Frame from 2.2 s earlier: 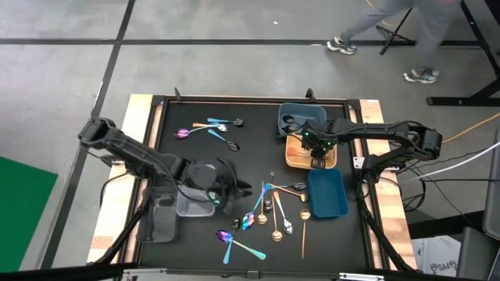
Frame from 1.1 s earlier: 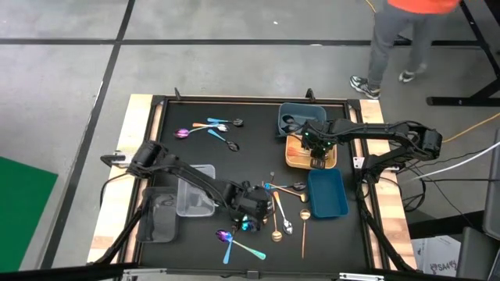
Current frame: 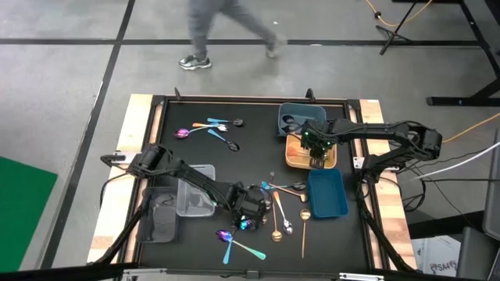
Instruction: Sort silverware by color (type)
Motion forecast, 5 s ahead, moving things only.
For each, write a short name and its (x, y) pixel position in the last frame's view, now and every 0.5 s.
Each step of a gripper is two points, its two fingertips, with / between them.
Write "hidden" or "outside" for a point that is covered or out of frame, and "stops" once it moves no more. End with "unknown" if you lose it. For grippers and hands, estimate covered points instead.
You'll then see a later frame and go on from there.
iridescent spoon with blue handle: (253, 206) (252, 206) (252, 206) (254, 204) (255, 203) (256, 202) (255, 197) (249, 192) (230, 191) (223, 197) (216, 203)
robot's left gripper: (252, 204)/(255, 210) (252, 204)/(255, 209) (252, 202)/(255, 207) (254, 205)/(254, 205) (254, 203)/(254, 204) (256, 203)/(256, 203) (258, 197)/(258, 197) (245, 190)/(245, 191) (227, 189)/(226, 190) (223, 193)/(222, 194) (216, 202)/(215, 203)

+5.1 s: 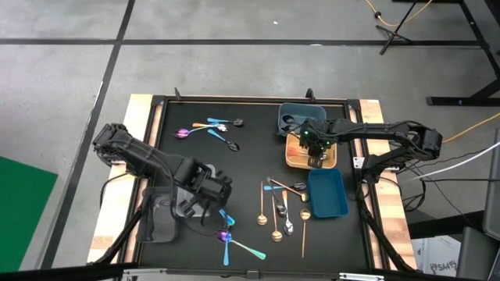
iridescent spoon with blue handle: (215, 204) (208, 201) (207, 198) (207, 195) (208, 193) stops
robot's left gripper: (212, 202)/(212, 203) (205, 201)/(204, 201) (204, 199)/(204, 200) (205, 196)/(204, 196) (206, 193)/(205, 194) (206, 193)/(205, 193) (208, 189)/(205, 193) (208, 189)/(205, 193) (221, 190)/(219, 195) (233, 185)/(231, 191) (233, 185)/(231, 191)
robot's right gripper: (309, 154)/(309, 150) (309, 154)/(309, 150) (308, 154)/(309, 150) (304, 152)/(305, 147) (304, 152)/(305, 147) (304, 152)/(305, 147) (304, 152)/(305, 147) (304, 152)/(305, 147) (307, 150)/(308, 146) (308, 149)/(309, 145) (296, 173)/(297, 168)

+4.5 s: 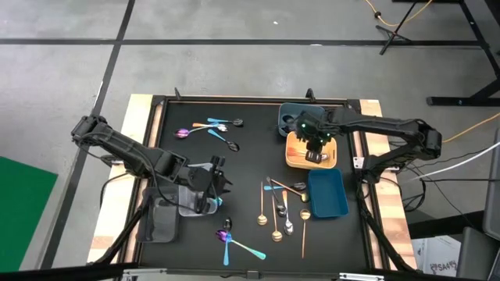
robot's right gripper: (308, 149)/(309, 145) (296, 173)/(297, 168) (292, 190)/(293, 185) (291, 194)/(292, 189) (291, 196)/(292, 191) (291, 194)/(292, 190) (291, 195)/(293, 191) (291, 193)/(292, 188) (290, 191)/(292, 186) (292, 193)/(294, 189) (292, 191)/(292, 191)

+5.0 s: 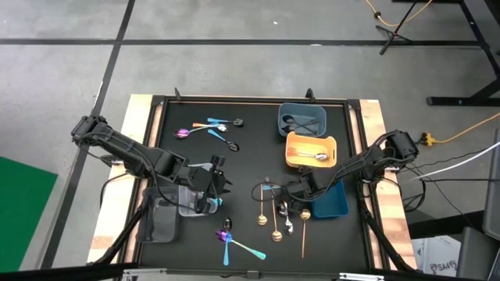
gold spoon with copper handle: (287, 190) (284, 190) (288, 185) (306, 183) (323, 180) (325, 184) (323, 190) (323, 192) stops
robot's right gripper: (292, 191)/(292, 191) (289, 192)/(289, 192) (294, 188)/(294, 188) (314, 179)/(314, 179) (328, 184)/(328, 184) (326, 194)/(326, 194) (327, 199)/(327, 199) (327, 199)/(328, 199) (326, 200)/(329, 198) (326, 200)/(329, 198) (322, 209)/(324, 205)

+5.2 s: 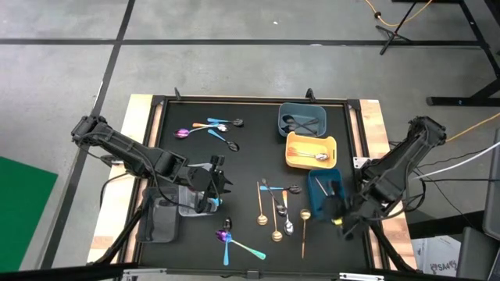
long gold spoon: (304, 231) (304, 231) (304, 231) (304, 231) (304, 231) (302, 231) (301, 231) (298, 233) (296, 234) (298, 221) (315, 192)
robot's right gripper: (319, 218)/(318, 212) (313, 231)/(309, 226) (304, 232)/(299, 228) (304, 232)/(299, 229) (306, 228)/(302, 226) (304, 228)/(303, 227) (301, 229)/(301, 229) (301, 230)/(301, 230) (297, 231)/(297, 231) (301, 217)/(301, 217) (322, 191)/(322, 191)

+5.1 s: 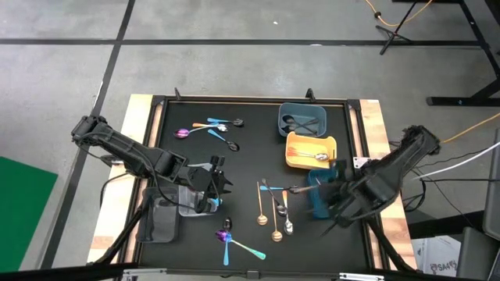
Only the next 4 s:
long gold spoon: (320, 186) (321, 189) (322, 192) stops
robot's left gripper: (233, 186)/(231, 192) (233, 186)/(231, 192) (232, 188)/(231, 194) (233, 188)/(231, 194) (233, 188)/(231, 194) (240, 189)/(239, 195) (249, 201)/(247, 207) (261, 227)/(258, 234) (254, 248)/(252, 255)
robot's right gripper: (324, 185)/(324, 185) (327, 180)/(327, 180) (320, 194)/(320, 194) (324, 196)/(324, 196) (327, 200)/(327, 200) stops

